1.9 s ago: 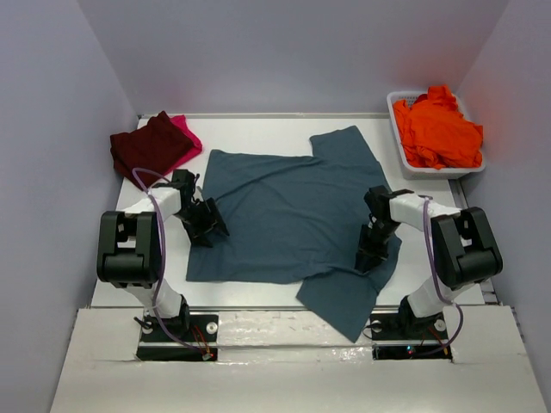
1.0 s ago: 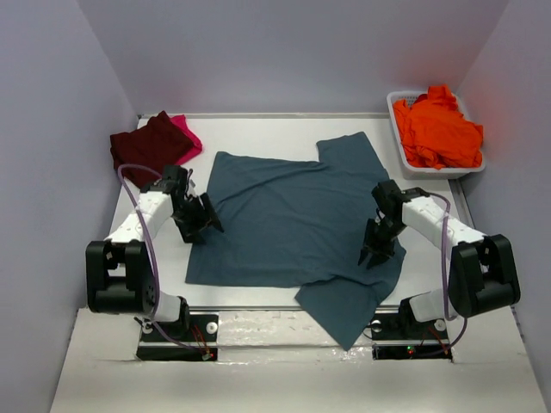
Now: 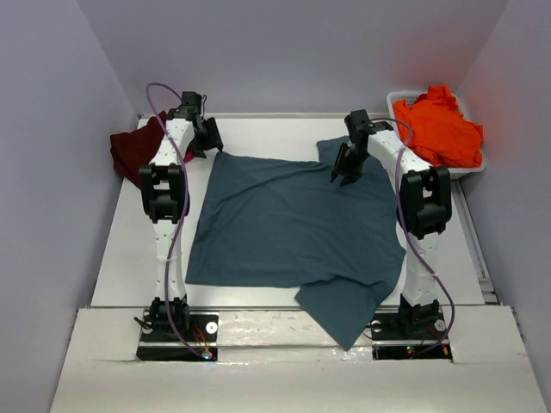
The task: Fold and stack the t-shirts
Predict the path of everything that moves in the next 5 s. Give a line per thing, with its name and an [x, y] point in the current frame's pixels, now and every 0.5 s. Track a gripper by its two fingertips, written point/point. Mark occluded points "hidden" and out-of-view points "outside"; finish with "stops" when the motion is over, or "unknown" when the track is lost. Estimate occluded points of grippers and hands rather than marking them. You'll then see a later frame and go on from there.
robot's left gripper: [206, 157]/[221, 151] [212, 157]/[225, 152] [217, 154]/[227, 150] [218, 152]/[218, 152] [210, 155]/[210, 155] [200, 155]/[200, 155] [199, 154]/[199, 154] [201, 148]/[201, 148] stops
robot's right gripper: [332, 182]/[340, 185] [333, 189]/[342, 192] [335, 197]/[343, 200] [335, 198]/[343, 201] [335, 201]/[343, 204] [336, 163]/[345, 167] [342, 141]/[356, 151] [346, 118]/[361, 130] [343, 124]/[358, 135] [341, 126]/[351, 135] [342, 135]/[345, 136]

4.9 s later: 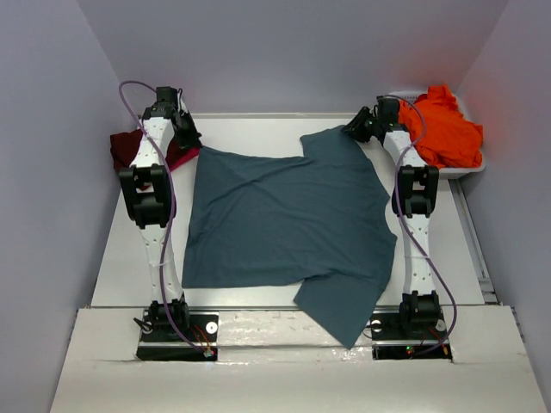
blue-grey t-shirt: [296, 226] [296, 226] [296, 226] [296, 225] [296, 220] [296, 221] [295, 224] [295, 230] [295, 236] stops
robot's left gripper: [201, 146]/[201, 146] [201, 146]/[201, 146] [199, 145]/[199, 145] [198, 141]/[198, 141] [197, 142]/[197, 142] [195, 142]/[195, 142] [195, 149]/[195, 149] [197, 163]/[197, 163] [196, 183]/[196, 183] [187, 190]/[187, 190] [188, 193]/[193, 189]
robot's right gripper: [342, 132]/[346, 136] [343, 138]/[343, 138] [350, 141]/[350, 141] [358, 135]/[358, 135] [371, 122]/[371, 122] [370, 122]/[370, 122] [373, 138]/[373, 138] [374, 159]/[374, 159] [375, 178]/[375, 178] [376, 185]/[376, 185] [376, 191]/[376, 191]

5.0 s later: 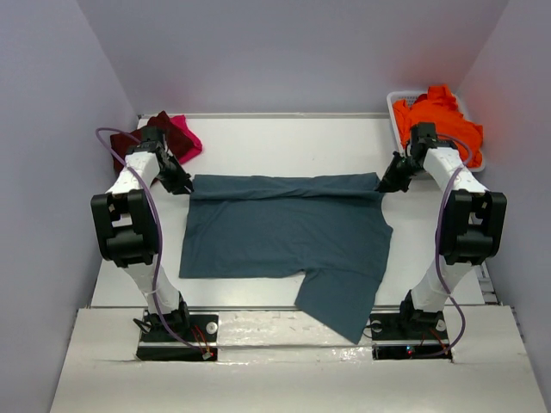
robot's left gripper: [189, 192]/[192, 190] [185, 196]/[198, 186] [189, 186]/[201, 177] [213, 177]/[224, 170] [222, 181]/[234, 175] [222, 184]/[233, 179] [222, 184]/[233, 179] stops
robot's right gripper: [376, 191]/[376, 191] [372, 193]/[381, 199] [370, 187]/[379, 193] [363, 176]/[369, 182] [338, 181]/[345, 186] [336, 180]/[343, 184] [336, 175]/[342, 179] [335, 180]/[341, 184] [339, 184]/[340, 185] [339, 185]/[339, 185] [330, 200]/[330, 200]

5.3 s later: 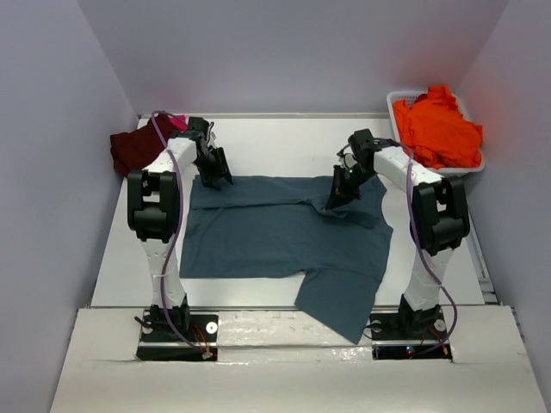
blue-grey t-shirt: [295, 237] [295, 238] [295, 238] [295, 238] [295, 238] [295, 238] [295, 238] [295, 238] [295, 235] [295, 226] [295, 217]
robot's left gripper: [221, 188]/[233, 183] [221, 188]/[233, 183] [221, 189]/[232, 184] [216, 191]/[227, 185] [207, 191]/[219, 186] [204, 192]/[216, 186] [204, 195]/[215, 188] [202, 195]/[213, 188] [201, 194]/[212, 187] [200, 179]/[211, 173] [201, 168]/[212, 162]
robot's right gripper: [327, 209]/[327, 209] [323, 222]/[323, 222] [318, 209]/[331, 213] [330, 175]/[343, 181] [343, 178]/[355, 184] [354, 183]/[366, 190] [358, 184]/[369, 190] [362, 188]/[374, 193] [363, 187]/[375, 192] [361, 177]/[372, 182] [357, 164]/[369, 170]

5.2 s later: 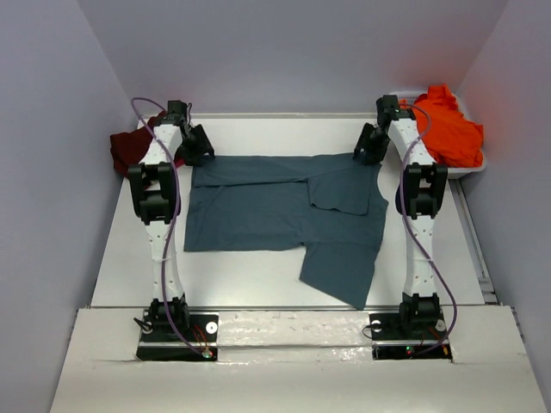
robot's left gripper: [201, 165]/[214, 157] [191, 135]/[210, 126] [193, 219]/[213, 210] [189, 224]/[209, 215] [189, 224]/[209, 214] [189, 221]/[210, 212] [189, 218]/[210, 209] [190, 217]/[210, 208] [190, 218]/[211, 209] [190, 227]/[210, 216] [175, 242]/[193, 228]
robot's right gripper: [357, 158]/[369, 164] [369, 134]/[387, 144] [365, 219]/[383, 230] [362, 249]/[380, 261] [360, 277]/[376, 291] [356, 293]/[372, 308] [353, 293]/[366, 307] [353, 290]/[360, 299] [350, 280]/[353, 283] [353, 281]/[355, 283] [354, 282]/[356, 284]

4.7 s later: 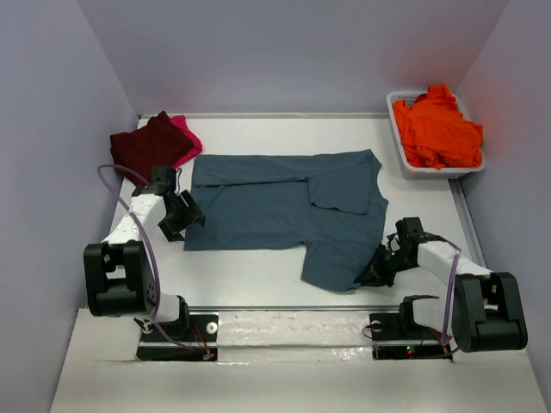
blue-grey t-shirt: [294, 211] [294, 211] [294, 211] [294, 211] [294, 211] [292, 207] [291, 202] [291, 197] [289, 189] stops
robot's left gripper: [183, 238]/[202, 225] [180, 248]/[197, 234] [184, 251]/[197, 236] [185, 250]/[195, 237] [194, 249]/[195, 247] [189, 240]/[189, 240] [188, 220]/[188, 220] [192, 201]/[192, 201] [197, 186]/[197, 186] [196, 179]/[196, 179] [197, 177]/[197, 177]
robot's right gripper: [354, 282]/[355, 283] [354, 282]/[356, 283] [355, 282]/[356, 283] [355, 281]/[356, 283] [355, 282]/[356, 283] [358, 258]/[358, 258] [359, 238]/[359, 238] [357, 211]/[357, 211] [355, 182]/[355, 182] [356, 173]/[356, 173] [363, 166]/[363, 166]

